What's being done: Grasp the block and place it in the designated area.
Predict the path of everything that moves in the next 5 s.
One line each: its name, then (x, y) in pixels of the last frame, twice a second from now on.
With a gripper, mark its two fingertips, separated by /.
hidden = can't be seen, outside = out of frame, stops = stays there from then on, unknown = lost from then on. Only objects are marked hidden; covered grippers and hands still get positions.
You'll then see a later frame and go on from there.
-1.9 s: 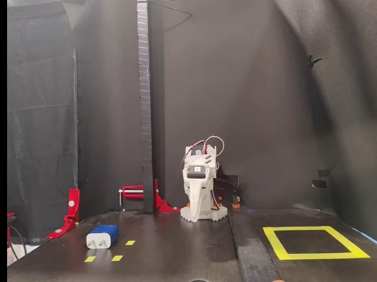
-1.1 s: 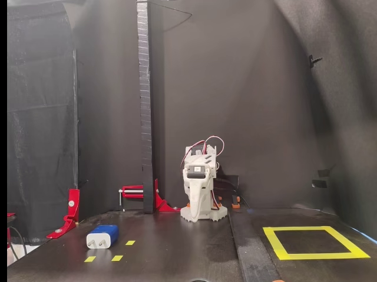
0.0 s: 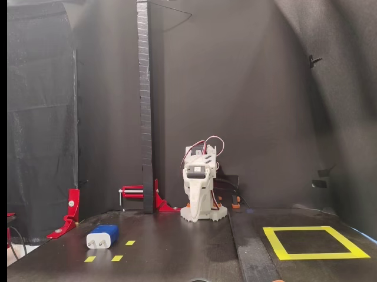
white robot gripper: (194, 221)/(194, 218) (190, 221)/(190, 218) (154, 219)/(152, 216) (141, 216)/(139, 212) (134, 215)/(132, 212) (121, 199)/(118, 196) (100, 202)/(97, 200) (97, 203)/(93, 201) (97, 199)/(96, 200) (97, 200)/(99, 201) (99, 201)/(102, 202)

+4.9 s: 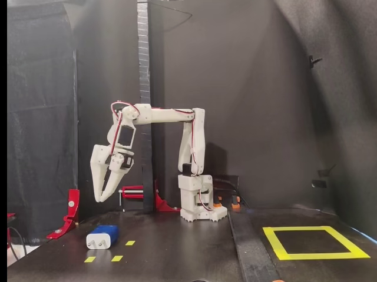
white robot gripper: (98, 201)/(101, 202) (101, 202)/(105, 202) (102, 202)/(109, 203) (95, 201)/(123, 204) (92, 201)/(130, 205) (92, 213)/(129, 216) (92, 227)/(128, 229) (91, 237)/(127, 239) (91, 240)/(127, 242) (89, 240)/(118, 243) (90, 239)/(116, 243)

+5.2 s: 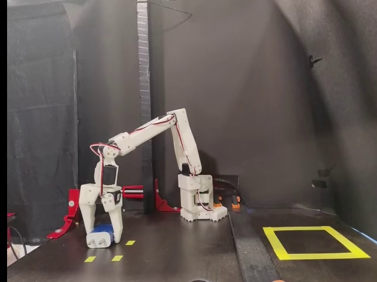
blue and white charger block: (102, 236) (110, 231) (114, 207) (117, 199) (128, 203) (174, 210) (228, 214) (268, 215) (277, 214) (287, 214) (294, 215)
white robot gripper: (91, 239)/(117, 243) (101, 234)/(126, 236) (104, 210)/(130, 213) (107, 202)/(133, 204) (116, 206)/(145, 209) (161, 217)/(193, 216) (213, 221)/(248, 219) (252, 221)/(286, 220) (261, 220)/(294, 219) (271, 220)/(302, 218) (279, 220)/(310, 218)

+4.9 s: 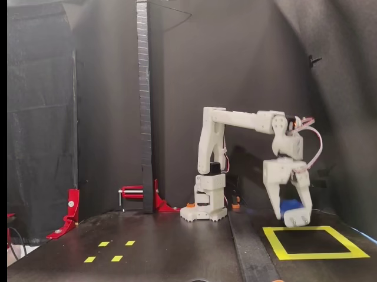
blue and white charger block: (294, 213) (295, 220) (296, 227) (297, 233) stops
white robot gripper: (279, 219)/(309, 217) (279, 226)/(315, 222) (279, 232)/(322, 227) (280, 235)/(328, 228) (279, 224)/(329, 212) (277, 213)/(331, 196) (277, 206)/(324, 190) (277, 205)/(303, 196) (277, 204)/(283, 203) (280, 203)/(285, 203) (281, 204)/(285, 203)

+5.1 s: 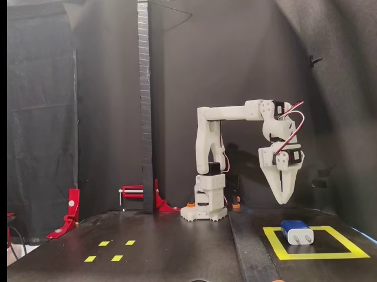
white robot gripper: (281, 204)/(285, 203) (263, 210)/(266, 210) (215, 211)/(216, 212) (188, 205)/(187, 205) (191, 193)/(190, 191) (193, 186)/(193, 181) (195, 202)/(194, 199) (196, 215)/(196, 212) (197, 221)/(197, 218) stops

